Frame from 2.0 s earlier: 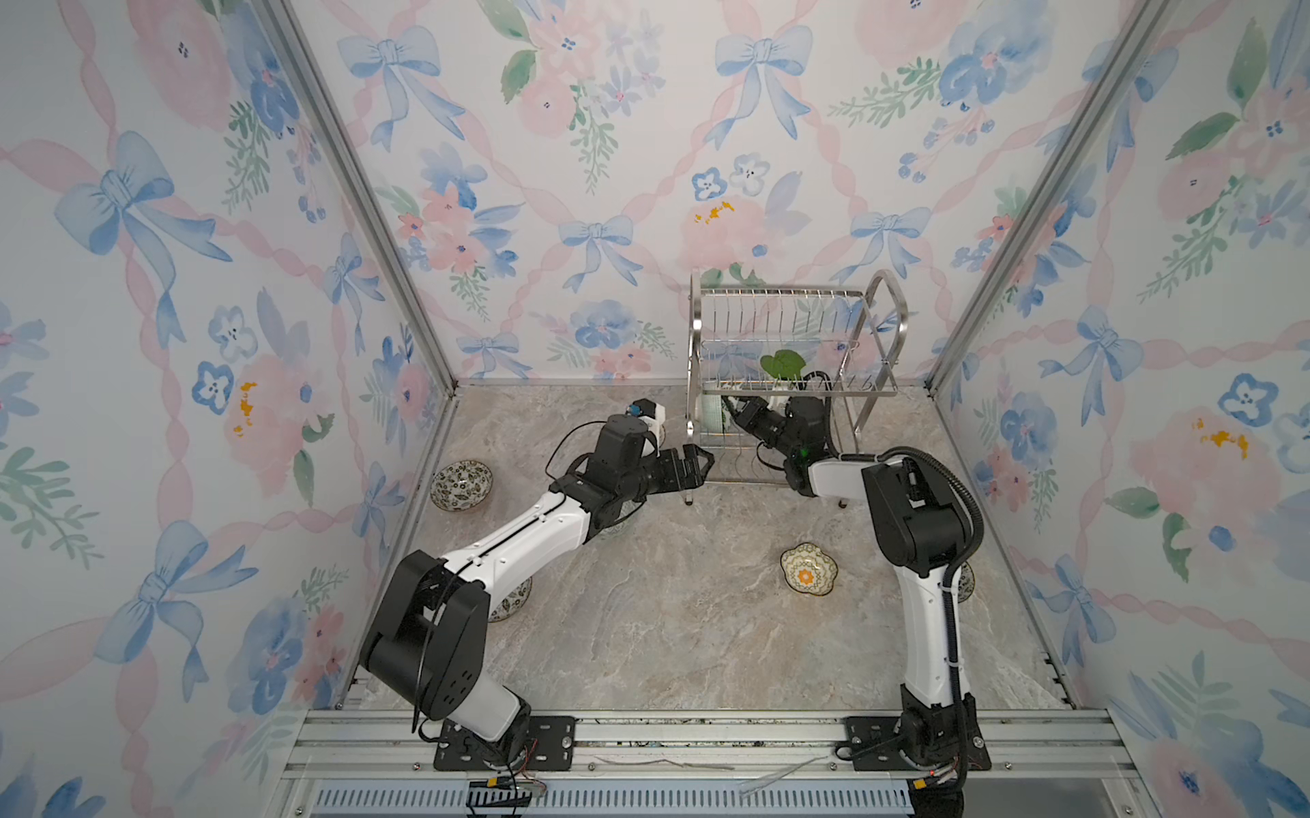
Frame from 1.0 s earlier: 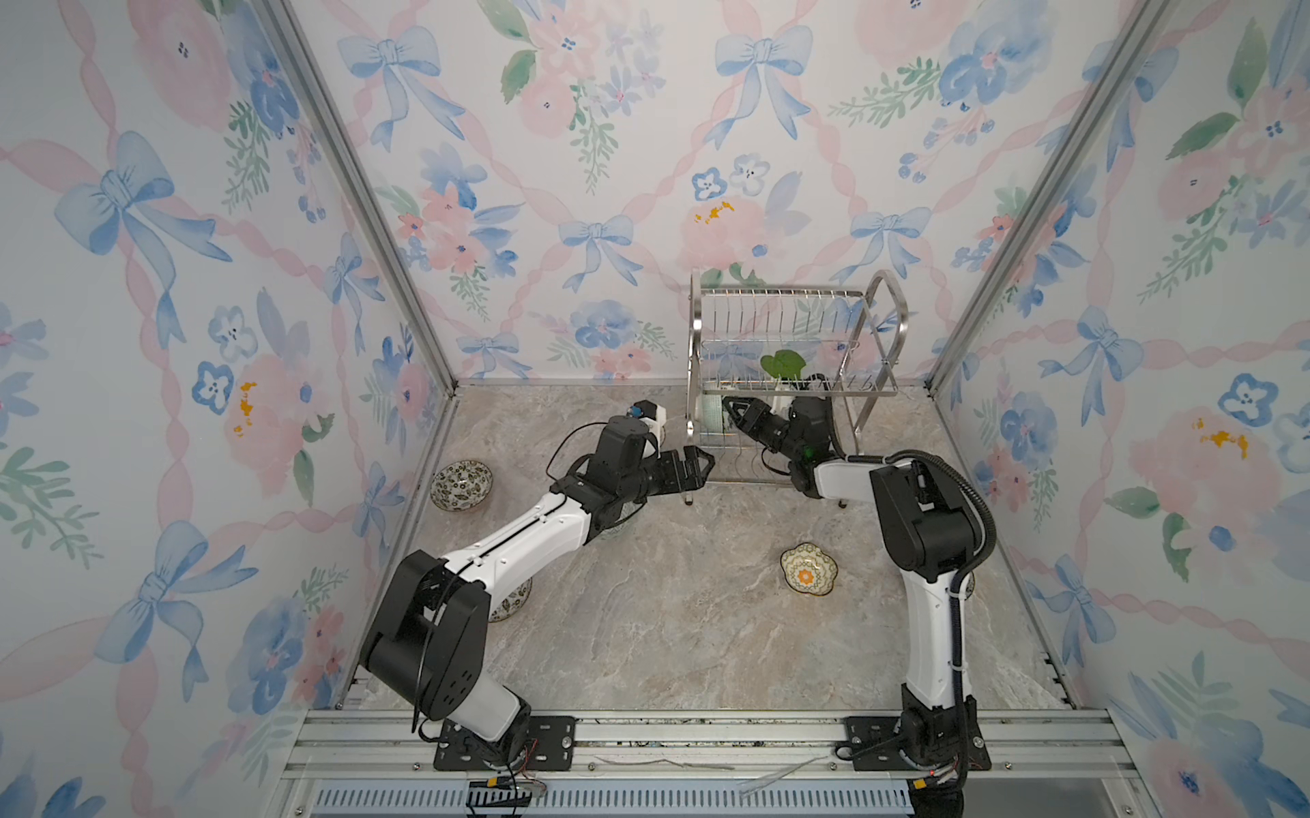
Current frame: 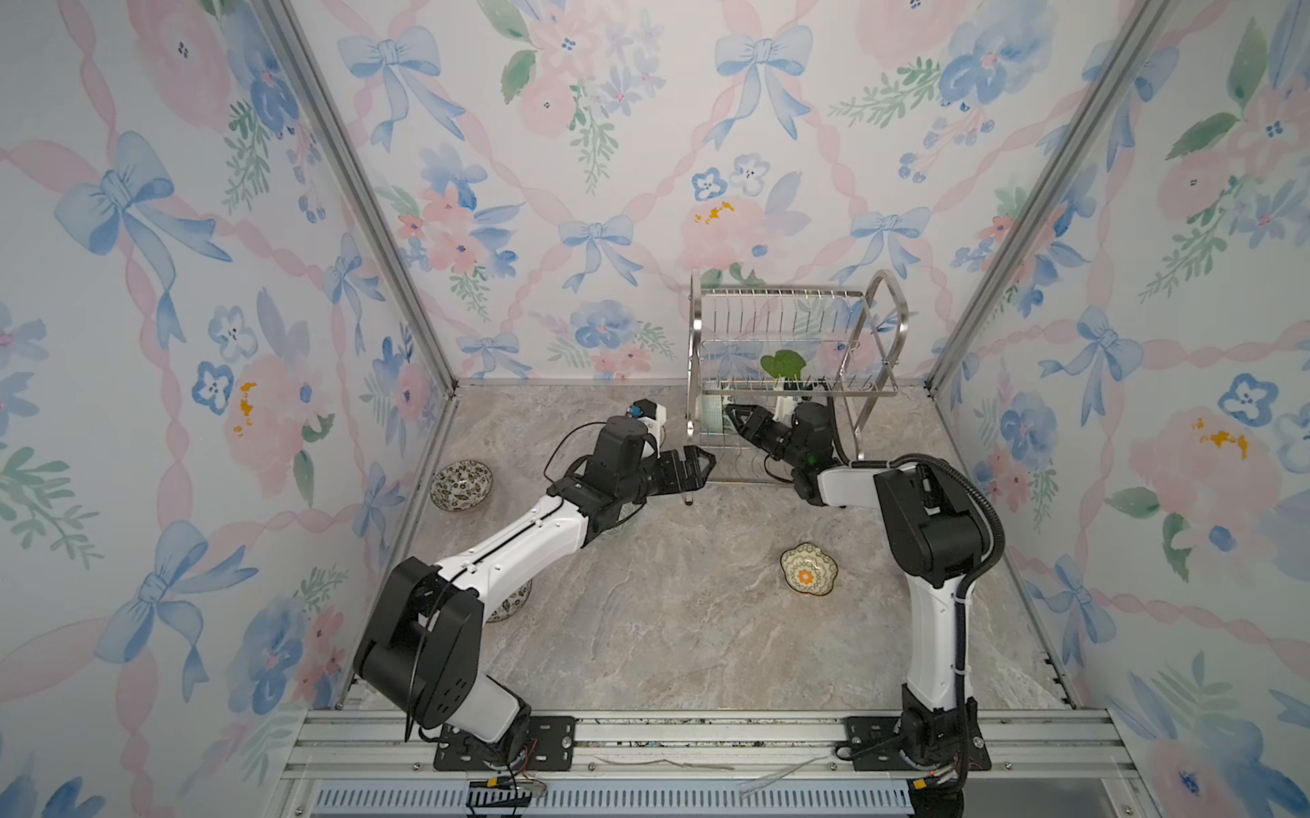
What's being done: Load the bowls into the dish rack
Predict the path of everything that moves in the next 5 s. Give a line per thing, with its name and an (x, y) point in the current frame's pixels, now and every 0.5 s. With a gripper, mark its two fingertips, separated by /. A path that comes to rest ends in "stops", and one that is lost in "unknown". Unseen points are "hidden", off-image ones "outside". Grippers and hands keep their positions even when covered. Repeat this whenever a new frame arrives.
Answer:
robot's left gripper: (673, 467)/(715, 461) (671, 470)/(713, 464) (670, 472)/(712, 466) (670, 472)/(712, 466) (666, 470)/(709, 464) (629, 464)/(674, 456) (558, 500)/(607, 485) (515, 552)/(565, 529) (512, 567)/(561, 543) (531, 573)/(565, 561) (535, 581)/(566, 571)
robot's right gripper: (728, 406)/(736, 412) (731, 408)/(739, 414) (736, 413)/(744, 420) (741, 416)/(751, 424) (741, 432)/(752, 440) (737, 431)/(753, 438) (720, 456)/(755, 455) (702, 471)/(743, 460) (705, 479)/(747, 466) (712, 476)/(753, 465) (718, 477)/(759, 467)

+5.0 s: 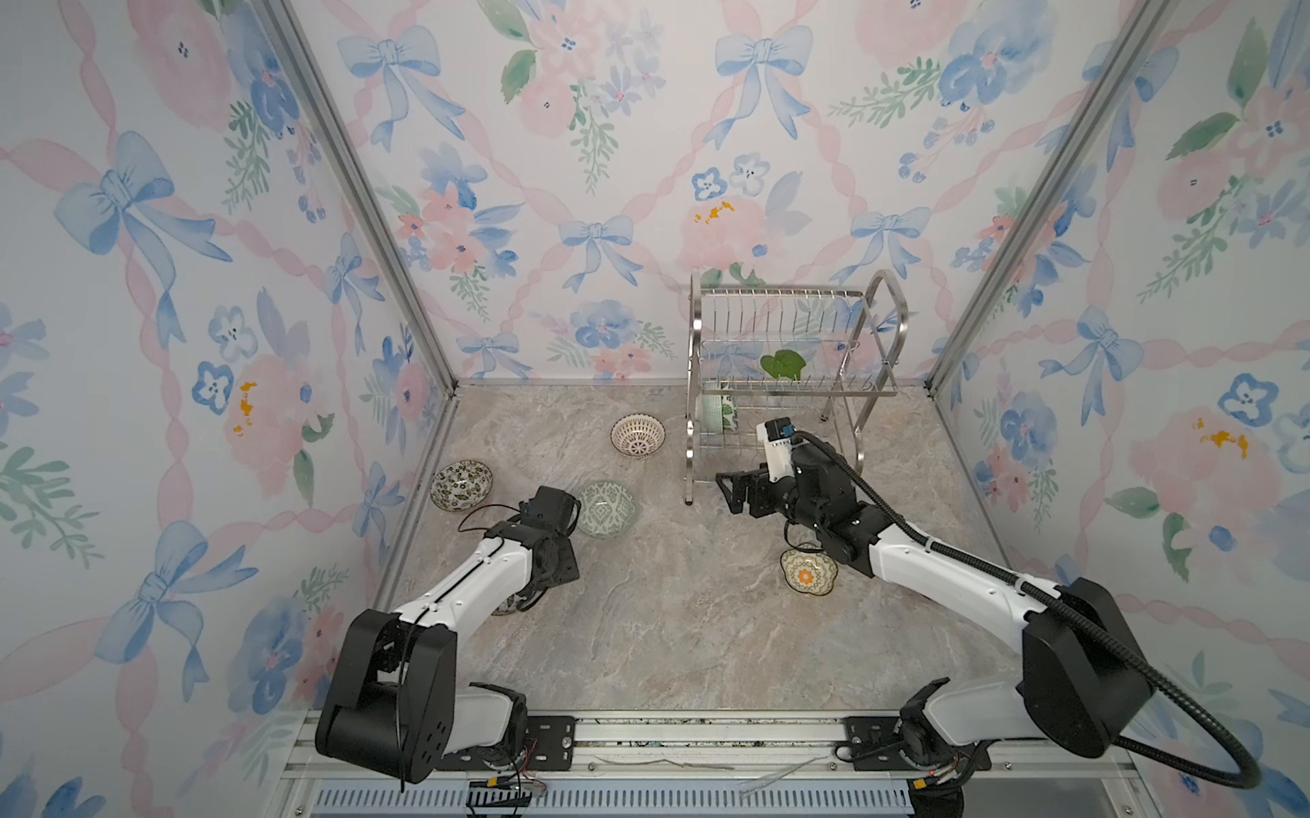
pink bowl with dark floral interior: (504, 593) (512, 588) (528, 584) (579, 579) (617, 566) (636, 555) (657, 544) (667, 540) stops
robot's left gripper: (535, 581)/(566, 571) (540, 578)/(555, 573) (562, 568)/(564, 567) (624, 577)/(627, 577) (653, 568)/(656, 568) (666, 559)/(668, 560) (696, 549)/(699, 550) (691, 552)/(716, 559) (672, 518)/(720, 527) (600, 502)/(651, 498) (562, 530)/(599, 507)
robot's right gripper: (718, 477)/(759, 467) (722, 476)/(763, 467) (721, 478)/(761, 471) (729, 467)/(770, 465) (733, 467)/(775, 469) (737, 470)/(779, 473) (762, 464)/(804, 469) (763, 468)/(805, 474) (763, 472)/(806, 477) (725, 489)/(770, 482) (659, 536)/(702, 512)

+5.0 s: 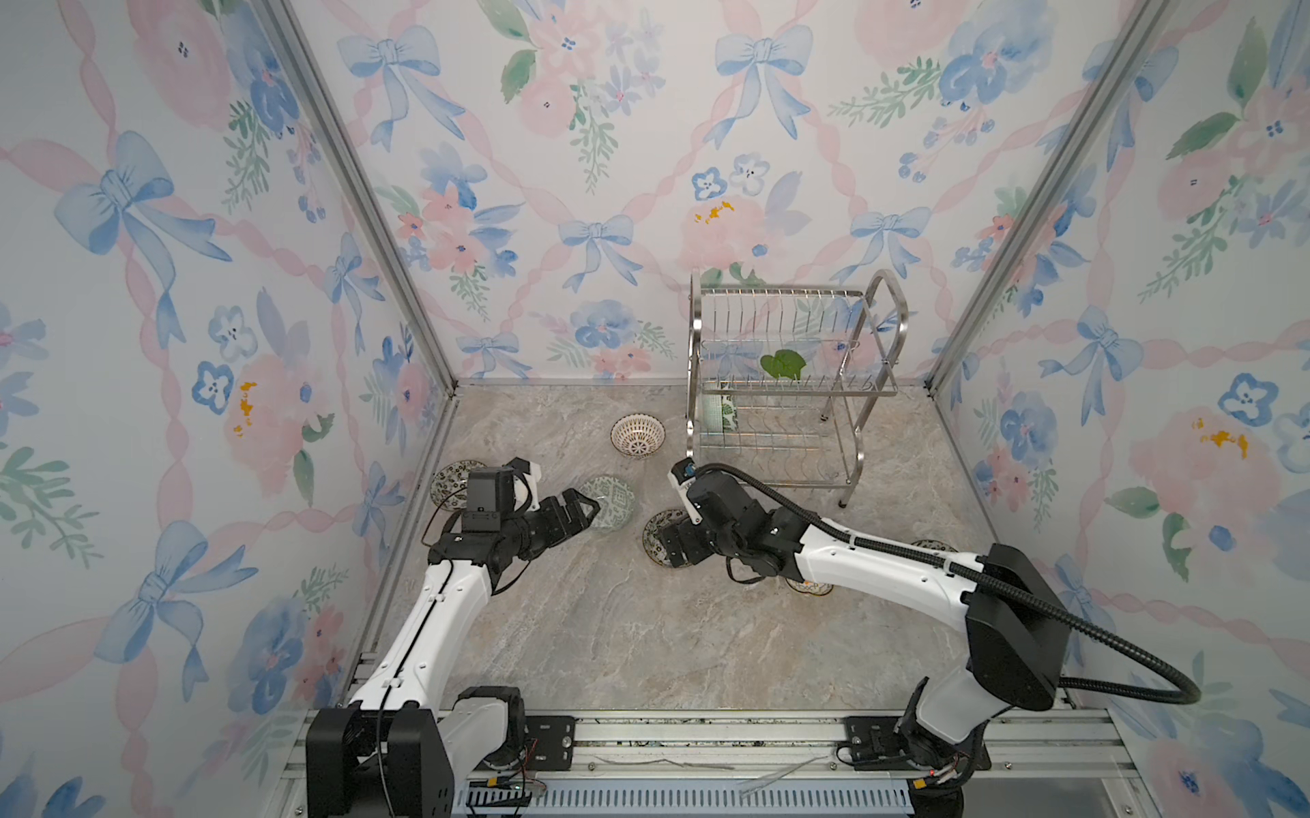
pink bowl with dark floral interior: (669, 538) hidden hidden hidden hidden hidden (770, 460) (773, 449) (779, 447) (777, 445) (771, 437)
robot's left gripper: (562, 530)/(599, 507) (565, 533)/(599, 509) (565, 537)/(599, 513) (566, 539)/(599, 515) (584, 538)/(618, 516) (619, 506)/(656, 489) (640, 505)/(681, 490) (655, 489)/(698, 476) (642, 485)/(686, 470) (642, 481)/(686, 470) (661, 477)/(706, 467)
robot's right gripper: (659, 536)/(702, 512) (632, 564)/(667, 537) (641, 564)/(661, 548) (650, 554)/(653, 551) (664, 549)/(668, 547) (735, 474)/(738, 474) (744, 465)/(747, 465) (760, 442)/(762, 443) (770, 437)/(772, 438) (767, 431)/(769, 431) (762, 422)/(764, 423)

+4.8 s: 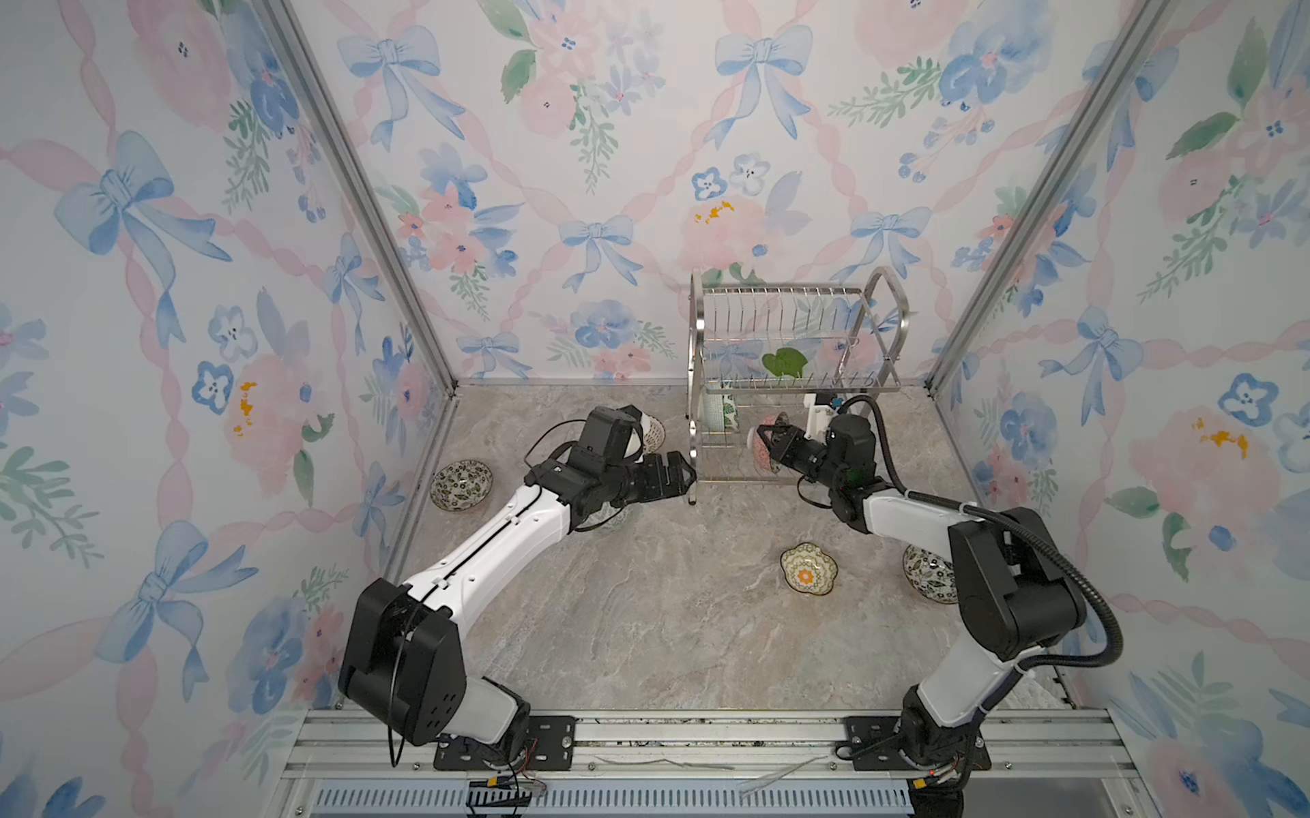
pink bowl with dark floral interior: (770, 444) (773, 428) (768, 416) (757, 411) (751, 409) stops
robot's left gripper: (651, 486)/(696, 476) (664, 472)/(710, 462) (670, 469)/(716, 459) (676, 464)/(722, 455) (678, 463)/(724, 453) (678, 464)/(724, 455) (678, 465)/(723, 456) (678, 465)/(723, 456) (676, 469)/(722, 460) (667, 474)/(713, 464) (621, 480)/(666, 465)
robot's right gripper: (760, 428)/(762, 429) (769, 410)/(770, 411) (767, 396)/(769, 397) (759, 390)/(760, 391) (750, 386)/(750, 387) (747, 384)/(747, 385) (745, 388)/(745, 390) (743, 391)/(745, 394) (745, 392)/(748, 396) (753, 398)/(756, 403) (752, 410)/(756, 416)

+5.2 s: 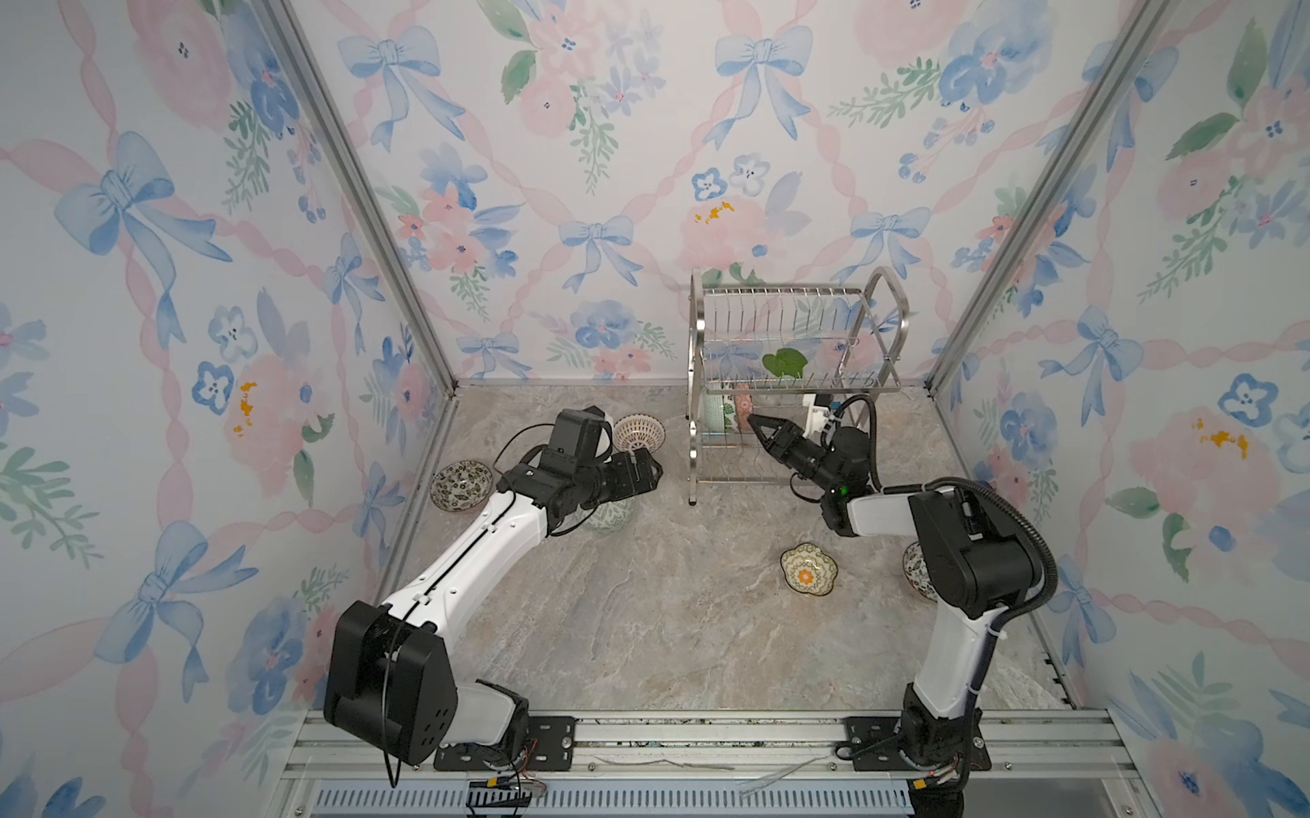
grey-green patterned bowl: (604, 501) (604, 501) (604, 501) (604, 501) (604, 501) (604, 501) (603, 502) (600, 503) (597, 505) (607, 507) (635, 517)
robot's left gripper: (616, 486)/(661, 470) (601, 490)/(647, 474) (583, 498)/(629, 480) (576, 504)/(621, 485) (563, 510)/(606, 483) (521, 530)/(565, 500) (509, 547)/(555, 519) (545, 541)/(586, 523) (555, 535)/(586, 523) (576, 522)/(584, 520) (613, 529)/(616, 529)
robot's right gripper: (748, 417)/(753, 422) (737, 437)/(747, 440) (735, 457)/(753, 457) (729, 467)/(754, 466) (716, 486)/(753, 476) (698, 505)/(738, 486) (695, 508)/(735, 488) (699, 506)/(740, 487) (704, 506)/(744, 490) stops

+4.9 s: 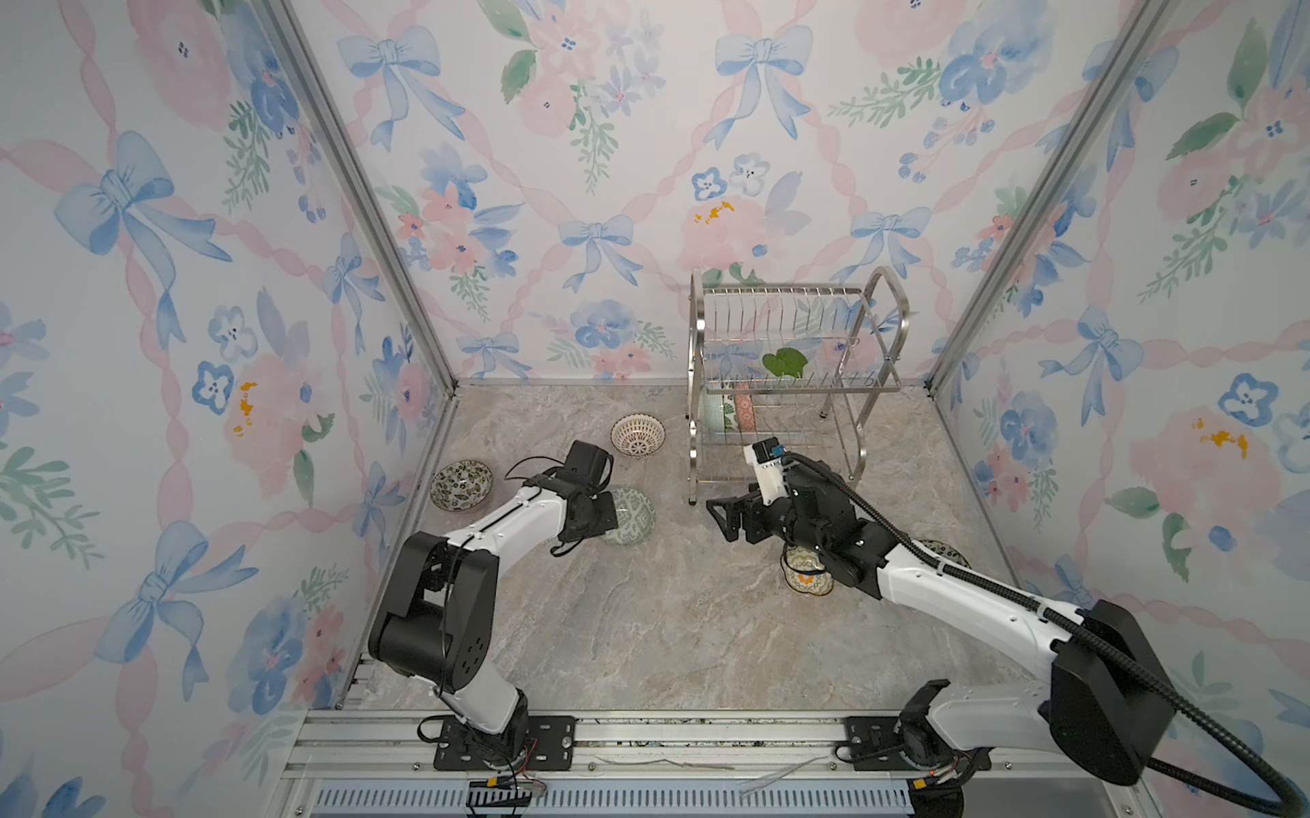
grey-green patterned bowl: (622, 513) (685, 530) (701, 533) (699, 534) (698, 534) (698, 534) hidden hidden hidden (751, 499) (797, 458)
robot's left gripper: (599, 525)/(601, 525) (664, 536)/(666, 536) (669, 539)/(683, 539) (624, 500)/(668, 493) (572, 510)/(618, 490) (562, 522)/(604, 496) (568, 522)/(607, 495) (566, 521)/(606, 493) (566, 505)/(606, 479) (597, 490)/(641, 472) (634, 477)/(680, 465)
robot's right gripper: (709, 504)/(749, 488) (731, 505)/(774, 493) (735, 509)/(779, 497) (717, 529)/(759, 511) (671, 559)/(712, 528) (668, 568)/(700, 541) (662, 564)/(681, 548) (673, 551)/(677, 548) (681, 550)/(684, 547) (722, 504)/(726, 502) (769, 467)/(772, 467)

